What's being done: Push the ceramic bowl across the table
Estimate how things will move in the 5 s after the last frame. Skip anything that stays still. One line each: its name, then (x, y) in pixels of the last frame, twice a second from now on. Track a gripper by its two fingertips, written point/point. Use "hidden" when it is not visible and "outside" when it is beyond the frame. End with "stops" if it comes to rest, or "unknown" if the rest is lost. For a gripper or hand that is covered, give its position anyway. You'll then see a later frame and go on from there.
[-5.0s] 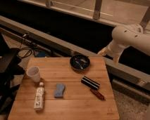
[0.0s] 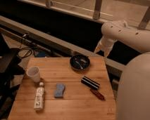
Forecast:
robot's right gripper: (96, 54)/(106, 58) (96, 54)/(103, 57) (96, 55)/(100, 57) (95, 57)/(98, 58) (94, 58)/(97, 60) (94, 59)/(97, 61) (93, 60)/(96, 62) (96, 62)/(99, 64) (97, 63)/(99, 66) (96, 63)/(98, 65) (95, 63)/(98, 65)

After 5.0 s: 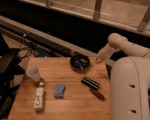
robot's right gripper: (95, 63)/(98, 65) (95, 63)/(97, 65) (94, 63)/(97, 65) (94, 63)/(97, 65) (94, 63)/(97, 65) (94, 63)/(96, 65) (94, 63)/(96, 66) (93, 65)/(96, 67) (92, 66)/(95, 68) (91, 66)/(94, 68) (91, 66)/(93, 68)

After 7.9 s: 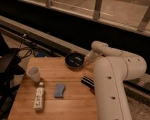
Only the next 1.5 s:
black ceramic bowl: (75, 61) (72, 60) (70, 59) (68, 59)
robot's right gripper: (85, 66)/(86, 66) (82, 65)/(82, 66) (78, 65)/(79, 65) (76, 64)/(80, 66)

